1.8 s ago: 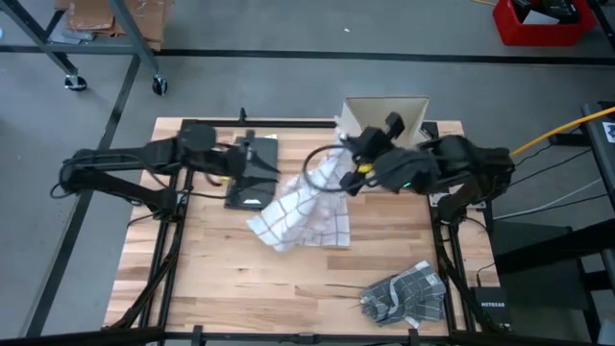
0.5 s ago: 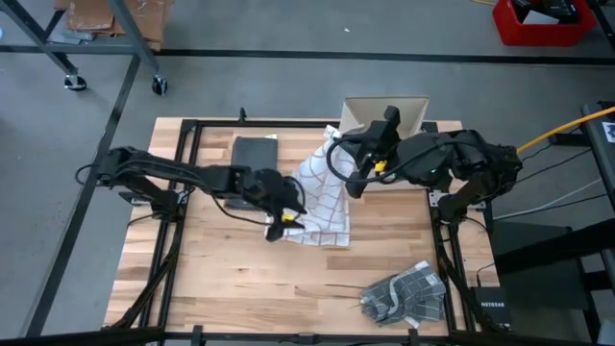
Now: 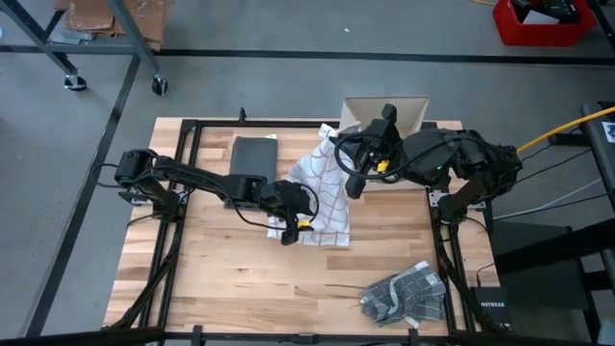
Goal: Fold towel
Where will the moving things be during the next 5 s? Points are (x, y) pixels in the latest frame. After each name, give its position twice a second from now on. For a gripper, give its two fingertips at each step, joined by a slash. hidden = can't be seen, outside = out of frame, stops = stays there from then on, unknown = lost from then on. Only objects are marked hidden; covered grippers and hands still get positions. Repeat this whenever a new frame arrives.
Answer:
white checked towel: (315, 199) (315, 197) (316, 198) (312, 186) (302, 161) (292, 135) (292, 103) (298, 93) (289, 107) (275, 128) (276, 154)
robot's left gripper: (313, 215)/(313, 228) (315, 202)/(317, 213) (320, 211)/(321, 222) (314, 223)/(314, 224) (275, 210)/(275, 210) (217, 113)/(217, 113) (186, 43)/(186, 43) (175, 5)/(175, 5) (155, 41)/(155, 41) (127, 58)/(127, 58) (115, 75)/(115, 75)
robot's right gripper: (330, 137)/(330, 137) (330, 137)/(330, 137) (329, 135)/(329, 135) (329, 135)/(329, 134) (335, 123)/(335, 122) (350, 75)/(350, 75) (399, 7)/(400, 7) outside (395, 53)/(396, 52) (403, 85)/(404, 84) (419, 117)/(420, 117)

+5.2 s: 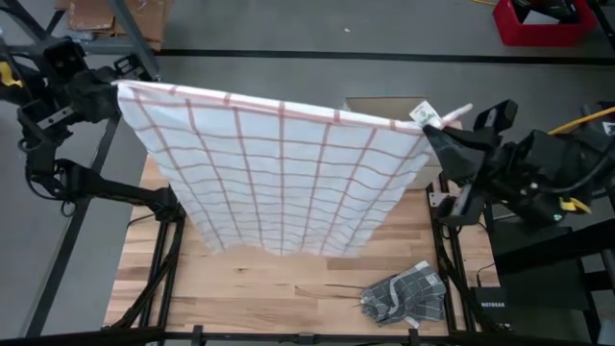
white checked towel: (277, 164) (302, 194) (281, 200) (289, 206) (297, 211) (300, 212) (302, 210) (303, 208) (305, 231) (303, 238) (304, 251)
robot's left gripper: (120, 85)/(120, 85) (173, 134)/(173, 134) (134, 150)/(134, 150) (144, 178)/(144, 178) (173, 154)/(173, 154) (210, 129)/(210, 129) (214, 134)/(214, 134) (215, 157)/(215, 157) (224, 199)/(224, 199) (219, 237)/(219, 237) (216, 269)/(216, 269)
robot's right gripper: (427, 126)/(427, 126) (431, 162)/(431, 161) (442, 183)/(442, 183) (445, 192)/(445, 191) (429, 171)/(429, 170) (403, 153)/(403, 152) (373, 128)/(374, 128) (368, 157)/(368, 156) (362, 212)/(362, 211) (365, 265)/(365, 264) (367, 290)/(367, 290)

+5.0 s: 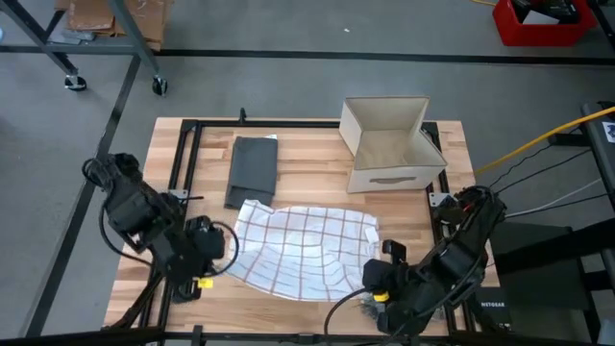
robot's left gripper: (216, 269)/(216, 269) (217, 286)/(217, 286) (222, 276)/(222, 276) (225, 258)/(225, 258) (226, 253)/(226, 253) (222, 242)/(222, 242) (222, 227)/(222, 227) (232, 226)/(232, 226) (238, 208)/(238, 208) (244, 205)/(244, 205) (237, 201)/(238, 204)
robot's right gripper: (367, 290)/(367, 290) (368, 309)/(368, 309) (366, 306)/(366, 306) (364, 292)/(364, 292) (357, 286)/(357, 286) (363, 264)/(364, 264) (369, 254)/(369, 254) (381, 250)/(381, 250) (376, 231)/(376, 231) (377, 226)/(377, 226) (374, 223)/(374, 223)

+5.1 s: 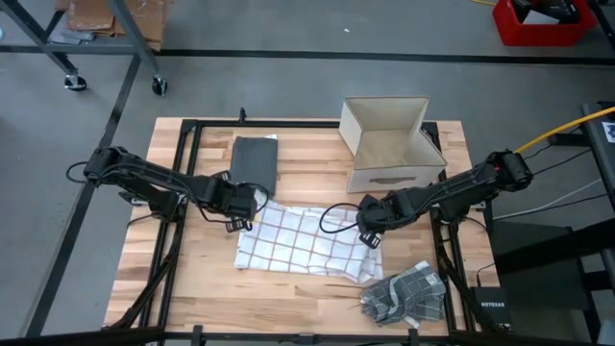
robot's left gripper: (236, 197)/(238, 203) (244, 206)/(246, 214) (271, 223)/(272, 231) (261, 230)/(261, 239) (261, 232)/(261, 241) (263, 234)/(262, 243) (268, 237)/(266, 245) (264, 237)/(263, 245) (263, 236)/(262, 245) (253, 234)/(252, 243) (252, 235)/(252, 243)
robot's right gripper: (374, 223)/(374, 222) (373, 223)/(375, 220) (371, 225)/(376, 218) (377, 250)/(381, 243) (366, 267)/(370, 261) (365, 274)/(369, 268) (362, 275)/(367, 269) (360, 276)/(360, 276) (364, 280)/(364, 279) (378, 278)/(379, 278) (362, 274)/(364, 272)

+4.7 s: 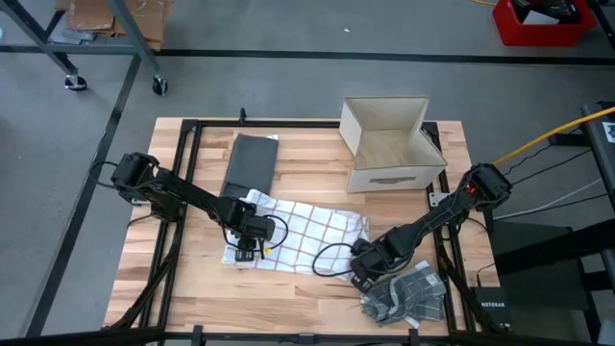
robot's left gripper: (253, 235)/(252, 243) (252, 235)/(252, 243) (252, 235)/(252, 243) (253, 235)/(252, 243) (253, 235)/(252, 243) (248, 234)/(248, 242) (247, 236)/(247, 244) (251, 235)/(252, 239) (254, 235)/(255, 241) (277, 244)/(277, 252) (252, 257)/(253, 262)
robot's right gripper: (367, 276)/(367, 276) (359, 274)/(365, 268) (348, 271)/(353, 267) (347, 275)/(351, 272) (349, 279)/(351, 277) (364, 292)/(365, 291) (366, 291)/(367, 291) (376, 262)/(377, 261) (376, 265)/(379, 263) stops

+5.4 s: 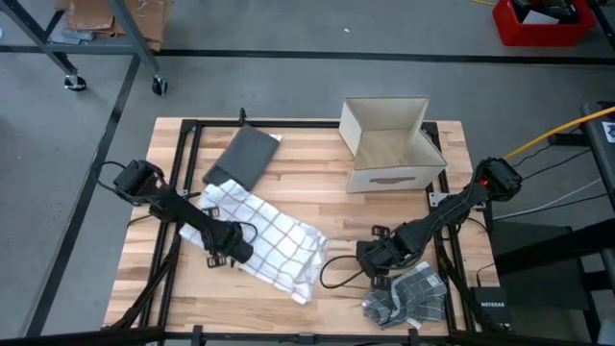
robot's left gripper: (210, 236)/(211, 237) (238, 247)/(238, 247) (267, 251)/(267, 251) (270, 244)/(270, 244) (270, 243)/(270, 243) (257, 240)/(257, 240) (260, 242)/(260, 242) (261, 242)/(261, 242) (267, 242)/(267, 242) stops
robot's right gripper: (370, 266)/(370, 259) (331, 263)/(333, 257) (317, 256)/(322, 253) (316, 245)/(321, 242) (313, 245)/(317, 242) (318, 247)/(319, 246) (329, 224)/(330, 224) (341, 240)/(342, 239) (327, 245)/(328, 244) (313, 260)/(315, 259) (310, 262)/(319, 259)

